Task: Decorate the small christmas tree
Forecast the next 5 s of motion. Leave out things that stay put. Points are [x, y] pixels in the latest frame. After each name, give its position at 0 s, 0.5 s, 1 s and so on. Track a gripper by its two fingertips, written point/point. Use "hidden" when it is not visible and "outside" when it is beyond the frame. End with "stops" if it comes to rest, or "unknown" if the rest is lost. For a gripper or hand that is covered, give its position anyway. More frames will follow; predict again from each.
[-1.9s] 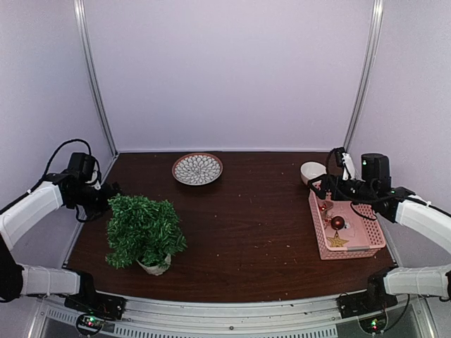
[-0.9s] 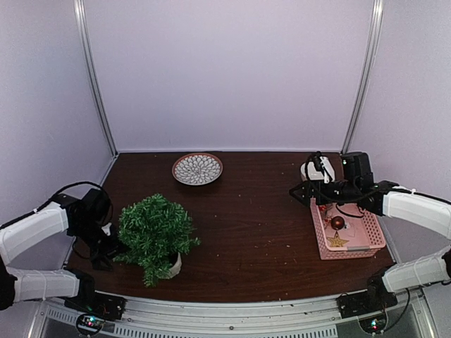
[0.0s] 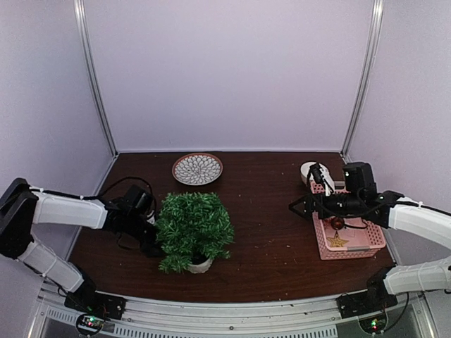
small potted christmas tree: [195, 232] [197, 230] [195, 232] [196, 231] [209, 220] [227, 201] [253, 197] stops
robot's left gripper: [167, 253]/[183, 240] [174, 246]/[185, 235] [159, 263]/[168, 255] [183, 263]/[189, 258] [203, 245]/[207, 240] [214, 231]/[216, 227] [213, 223]/[217, 221] [207, 196]/[223, 199] [199, 217]/[213, 219] [205, 220]/[218, 220] [208, 220]/[220, 220]
robot's right gripper: [289, 208]/[305, 204] [292, 219]/[306, 215] [282, 238]/[291, 234] [271, 244]/[278, 239] [266, 240]/[273, 236] [257, 243]/[264, 240] [254, 240]/[261, 235] [254, 233]/[262, 228] [236, 218]/[244, 211] [233, 219]/[244, 211] [237, 217]/[247, 209]

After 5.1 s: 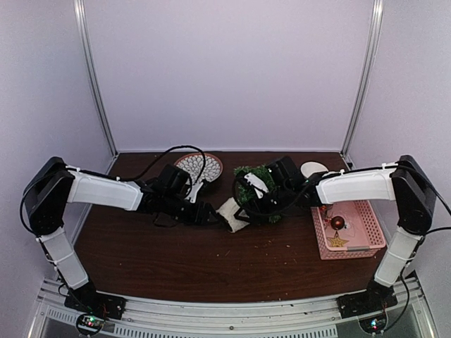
small potted christmas tree: [255, 197] [255, 199] [254, 196] [253, 190] [246, 190] [244, 191] stops
robot's left gripper: [208, 221]/[220, 221] [211, 226]/[222, 225] [210, 226]/[221, 225] [188, 215]/[199, 212] [178, 209]/[189, 206] [177, 210]/[188, 207] [176, 211]/[189, 207] [172, 208]/[186, 204] [169, 178]/[183, 171] [163, 163]/[181, 157] [158, 162]/[177, 159]
robot's right gripper: [236, 217]/[246, 209] [237, 217]/[241, 214] [234, 214]/[234, 214] [241, 216]/[241, 216] [243, 227]/[244, 221] [241, 234]/[242, 218] [236, 235]/[237, 217] [237, 229]/[243, 207] [304, 179]/[317, 174] [320, 187]/[333, 187] [323, 192]/[335, 190]

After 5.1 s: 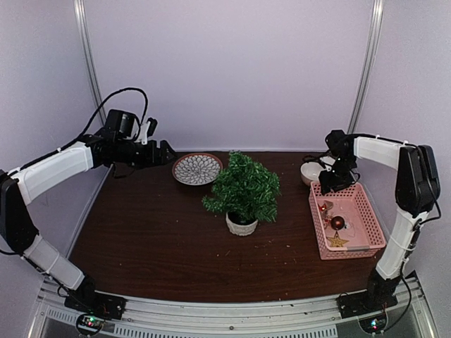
thin wire string lights: [341, 215] [341, 215] [341, 215] [341, 215] [341, 215] [342, 208] [340, 169] [324, 132] [300, 163] [307, 141] [311, 145]
gold berry sprig ornament: [327, 220] [327, 220] [327, 220] [327, 220] [327, 220] [327, 219] [331, 199] [302, 165] [211, 191] stops
robot's left gripper: [158, 161]/[177, 157] [160, 159]/[178, 156] [160, 158]/[179, 155] [160, 157]/[178, 154] [159, 156]/[178, 153] [159, 156]/[178, 153] [158, 132]/[177, 131] [172, 93]/[184, 93] [199, 93]/[206, 97] [205, 97]/[212, 103] [175, 131]/[186, 129]
robot's right gripper: [323, 193]/[335, 191] [332, 183]/[343, 182] [336, 192]/[346, 194] [336, 192]/[345, 194] [340, 192]/[347, 194] [343, 196]/[343, 196] [352, 130]/[352, 130] [304, 82]/[304, 82] [285, 94]/[285, 94] [297, 87]/[297, 87] [311, 88]/[311, 88]

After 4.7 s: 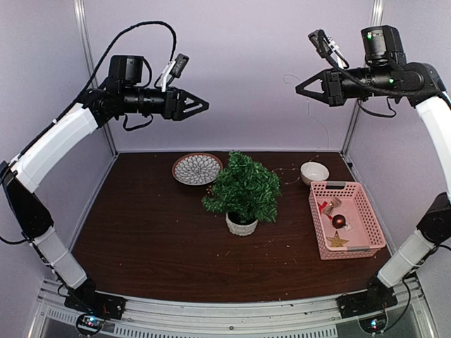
thin wire string lights: [307, 142] [313, 147] [319, 151] [321, 153] [321, 153] [321, 153] [320, 153] [318, 154] [319, 155] [323, 154] [326, 151]
gold berry sprig ornament: [211, 191] [211, 191] [211, 191] [211, 191] hidden hidden hidden [178, 221] [216, 229] [284, 229] [334, 217]
robot's left gripper: [199, 103]/[208, 107] [181, 151]/[192, 151] [190, 149]/[200, 151] [198, 190]/[214, 191] [196, 197]/[212, 196] [204, 191]/[216, 190] [204, 193]/[207, 193] [176, 218]/[176, 218] [190, 249]/[190, 249] [281, 233]/[281, 233] [331, 207]/[332, 211]
robot's right gripper: [298, 90]/[298, 90] [320, 85]/[320, 85] [324, 105]/[325, 105] [331, 102]/[331, 102] [331, 102]/[331, 102] [330, 102]/[330, 102] [328, 103]/[328, 103] [324, 107]/[324, 107] [327, 104]/[327, 104] [335, 106]/[335, 106] [342, 100]/[342, 100]

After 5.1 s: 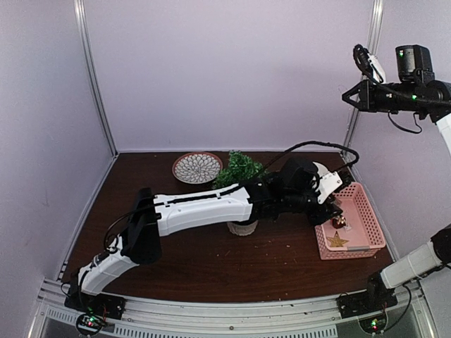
thin wire string lights: [327, 150] [326, 146] [321, 136] [312, 144] [304, 152] [304, 152] [296, 138] [289, 123] [283, 110] [283, 109] [276, 115]
gold berry sprig ornament: [340, 221] [339, 238] stops
robot's left gripper: [334, 201]/[340, 213] [324, 191]/[334, 212] [266, 108]/[276, 127] [245, 99]/[251, 115] [267, 97]/[272, 114] [278, 108]/[278, 110] [272, 82]/[272, 82] [261, 65]/[261, 65] [251, 54]/[251, 54] [249, 53]/[249, 53] [240, 54]/[240, 54]
robot's right gripper: [344, 98]/[344, 98] [343, 91]/[343, 92] [333, 75]/[333, 75] [304, 99]/[304, 99] [292, 118]/[292, 118] [289, 118]/[289, 118] [296, 117]/[304, 111] [326, 126]/[340, 126] [311, 143]/[323, 147] [295, 137]/[304, 142] [289, 138]/[289, 138]

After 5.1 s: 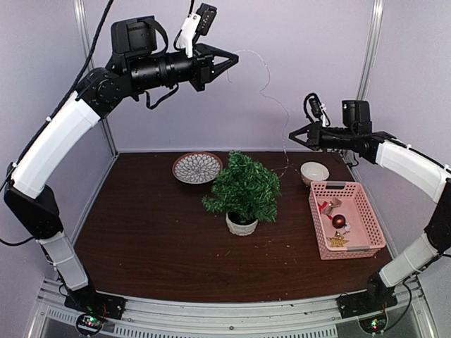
thin wire string lights: [275, 116] [262, 133] [270, 118] [268, 117] [266, 122] [266, 146] [266, 170] [264, 159] [259, 150] [256, 145] [256, 144]
robot's left gripper: [237, 60]/[237, 60] [228, 91]/[228, 91] [230, 61]/[230, 61] [228, 60]/[228, 60] [210, 97]/[210, 97] [196, 155]/[196, 155] [199, 184]/[199, 184] [200, 154]/[200, 154] [190, 148]/[190, 148] [188, 141]/[188, 141] [182, 147]/[182, 147]
robot's right gripper: [290, 136]/[290, 136] [296, 135]/[304, 138] [281, 142]/[285, 145] [276, 142]/[276, 142] [296, 138]/[296, 138] [308, 164]/[309, 164] [304, 184]/[304, 184] [298, 164]/[298, 164] [292, 151]/[292, 151] [288, 144]/[288, 144] [286, 146]/[286, 146]

